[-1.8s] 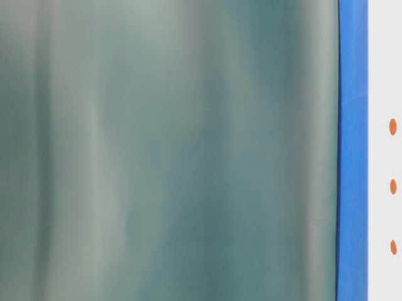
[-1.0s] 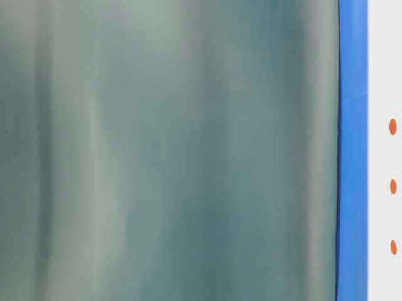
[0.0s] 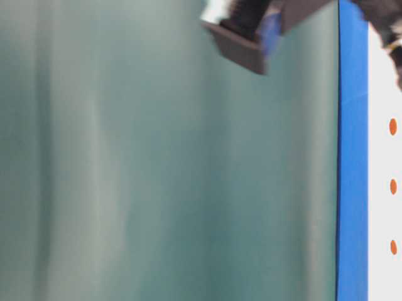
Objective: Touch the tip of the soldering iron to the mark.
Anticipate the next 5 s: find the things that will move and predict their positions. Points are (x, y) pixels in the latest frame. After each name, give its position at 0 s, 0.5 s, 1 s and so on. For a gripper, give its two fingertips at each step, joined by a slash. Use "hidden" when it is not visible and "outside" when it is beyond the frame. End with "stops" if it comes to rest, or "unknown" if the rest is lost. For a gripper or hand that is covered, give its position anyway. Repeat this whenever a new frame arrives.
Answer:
red-handled soldering iron: hidden hidden hidden (272, 144) (278, 143) (279, 141) (274, 136) (287, 124) (300, 111) (302, 108) (322, 119)
black robot gripper: outside outside outside (293, 114)/(283, 119) (297, 117)/(287, 121) (294, 121)/(285, 125) (285, 120)/(278, 124) (297, 106)/(290, 110) (308, 92)/(303, 96) (310, 89)/(304, 94) (330, 101)/(324, 106)

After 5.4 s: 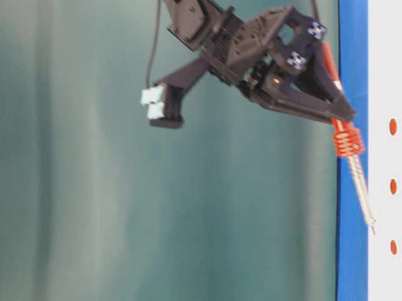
red-handled soldering iron: (345, 132) (364, 141) (365, 141) (367, 141) (369, 141) (370, 138) (308, 141) (276, 134) (277, 102) (275, 74) (282, 74)
black robot gripper: (353, 115)/(347, 119) (372, 123)/(365, 128) (373, 122)/(366, 128) (376, 122)/(369, 127) (379, 121)/(372, 127) (380, 119)/(373, 124) (318, 122)/(311, 127) (286, 116)/(279, 120) (286, 81)/(279, 86) (285, 50)/(278, 56) (291, 50)/(284, 56)

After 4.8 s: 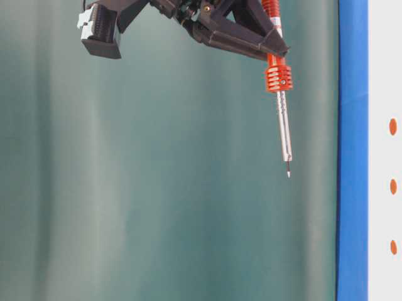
red-handled soldering iron: (278, 75) (288, 74) (346, 78) (368, 86) (370, 86) (359, 87) (339, 90) (313, 93) (257, 93) (258, 77) (262, 50)
black robot gripper: (288, 50)/(281, 56) (296, 49)/(290, 56) (354, 56)/(347, 63) (378, 63)/(371, 70) (379, 63)/(372, 70) (368, 65)/(361, 72) (348, 68)/(341, 74) (322, 71)/(315, 77) (267, 72)/(260, 79) (266, 52)/(259, 58) (267, 7)/(261, 14)

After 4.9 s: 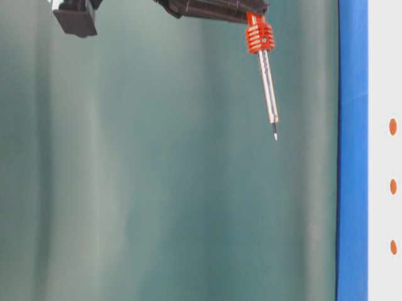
red-handled soldering iron: (262, 50) (261, 47) (263, 47) (314, 46) (366, 45) (369, 46) (369, 47) (369, 47) (336, 53) (254, 59) (229, 57)
black robot gripper: (268, 8)/(261, 15) (267, 3)/(260, 10) (268, 2)/(261, 10) (313, 2)/(306, 10) (365, 2)/(358, 10) (370, 4)/(363, 11) (371, 4)/(364, 12) (371, 4)/(364, 12) (340, 12)/(333, 19) (263, 22)/(256, 28) (238, 23)/(231, 29)

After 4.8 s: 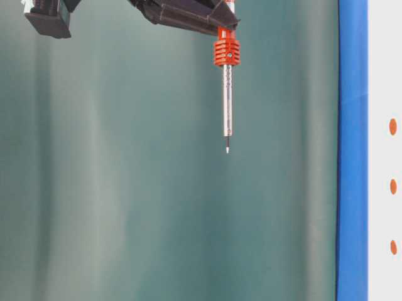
red-handled soldering iron: (227, 60) (233, 51) (270, 51) (311, 62) (330, 115) (349, 184) hidden hidden hidden hidden hidden
black robot gripper: (238, 23)/(231, 29) outside outside outside outside (375, 189)/(360, 192) outside outside outside outside (364, 138)/(316, 142)

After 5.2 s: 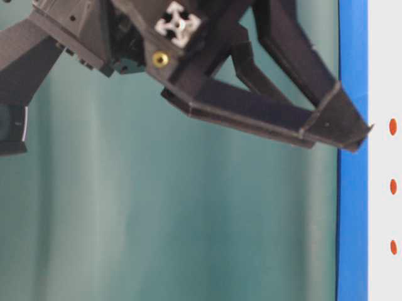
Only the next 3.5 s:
black robot gripper: (364, 138)/(316, 142) (313, 114)/(281, 118) (261, 91)/(246, 95) (203, 28)/(196, 33) outside outside outside outside

